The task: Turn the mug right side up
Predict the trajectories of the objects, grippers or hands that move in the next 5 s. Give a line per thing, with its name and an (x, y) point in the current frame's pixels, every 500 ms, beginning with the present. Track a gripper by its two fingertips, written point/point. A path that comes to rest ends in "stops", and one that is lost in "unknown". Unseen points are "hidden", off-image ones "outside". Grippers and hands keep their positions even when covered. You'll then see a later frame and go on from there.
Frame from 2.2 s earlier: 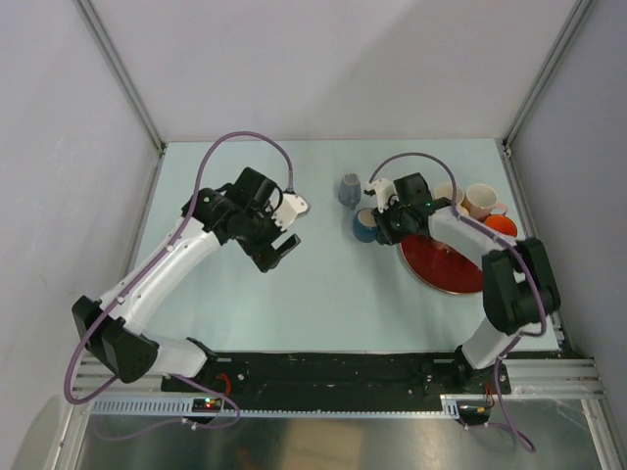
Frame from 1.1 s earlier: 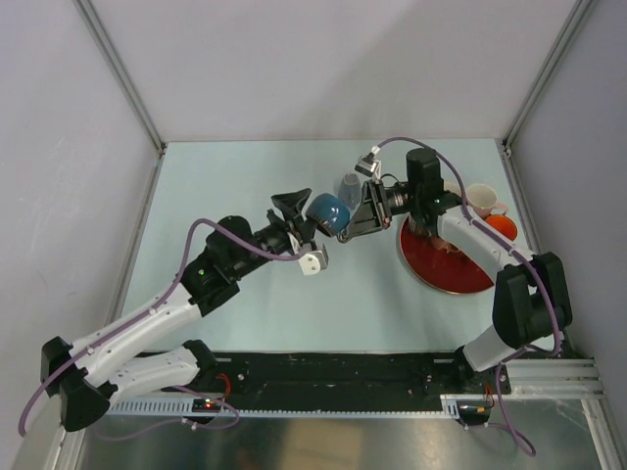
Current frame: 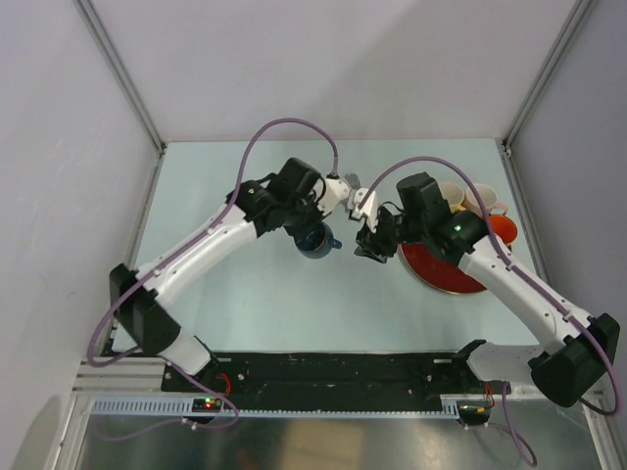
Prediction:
dark blue mug: (315, 240) (314, 249) (314, 248) (366, 245) (440, 264) (458, 268) (469, 271) (474, 272) stops
robot's left gripper: (305, 225)/(305, 226) (305, 237)/(306, 237) (304, 232)/(310, 239) (296, 218)/(316, 237) (285, 216)/(305, 235) (285, 217)/(306, 236) (286, 217)/(306, 236) (287, 218)/(307, 237) (286, 218)/(306, 238) (274, 219)/(297, 242) (245, 220)/(270, 247)
robot's right gripper: (356, 252)/(360, 234) (341, 264)/(342, 244) (337, 253)/(337, 249) (381, 256)/(382, 253) (452, 280)/(455, 278) (476, 288)/(479, 286) (481, 285)/(484, 283) (492, 285)/(498, 280) (494, 281)/(506, 270) (402, 260)/(415, 240) (344, 205)/(363, 195)

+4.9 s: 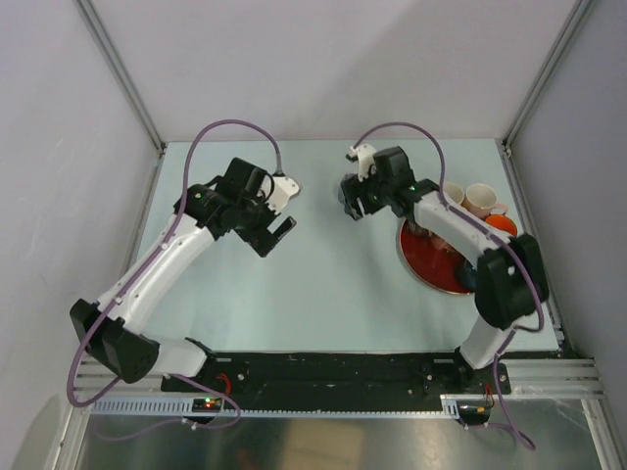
light grey-blue mug: (350, 190) (350, 190) (350, 189) (347, 191) (343, 194) (333, 208) (327, 219) (319, 235) (315, 245) (329, 244) (346, 242)
robot's left gripper: (248, 220)/(272, 247) (238, 226)/(262, 254) (239, 228)/(262, 256) (239, 228)/(261, 257) (261, 206)/(277, 241) (300, 202)/(308, 227) (306, 206)/(306, 206) (303, 226)/(303, 226) (306, 239)/(306, 240) (304, 238)/(306, 240) (294, 225)/(316, 249)
robot's right gripper: (347, 210)/(366, 199) (349, 203)/(360, 199) (356, 202)/(362, 201) (352, 209)/(355, 207) (352, 215)/(353, 215) (338, 235)/(338, 236) (343, 227)/(343, 228) (350, 245)/(355, 227) (343, 260)/(345, 238) (334, 248)/(334, 246) (367, 255)/(368, 251)

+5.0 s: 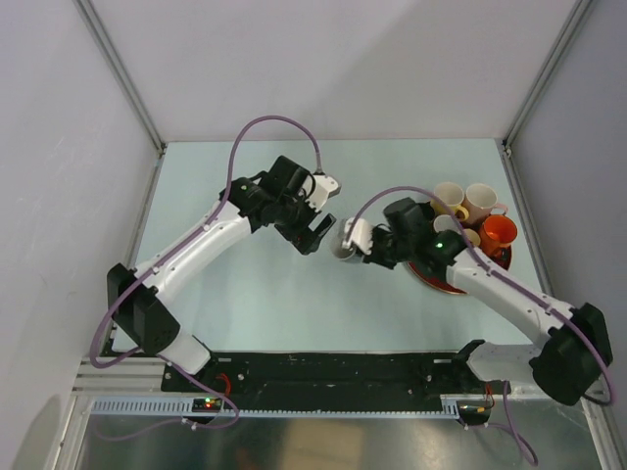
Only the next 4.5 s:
light grey-blue mug: (346, 242) (373, 244) (400, 246) (418, 247) stops
robot's left gripper: (294, 225)/(316, 249) (294, 224)/(316, 247) (294, 224)/(316, 247) (292, 227)/(314, 251) (292, 226)/(314, 251) (292, 226)/(314, 251) (292, 226)/(314, 251) (291, 226)/(313, 250) (285, 221)/(308, 247) (256, 205)/(285, 226)
robot's right gripper: (366, 255)/(367, 251) (423, 264)/(425, 261) (433, 265)/(436, 262) (426, 260)/(428, 257) (425, 260)/(427, 257) (426, 267)/(431, 260) (426, 262)/(431, 257) (428, 269)/(441, 254) (418, 261)/(444, 236) (400, 228)/(431, 207)

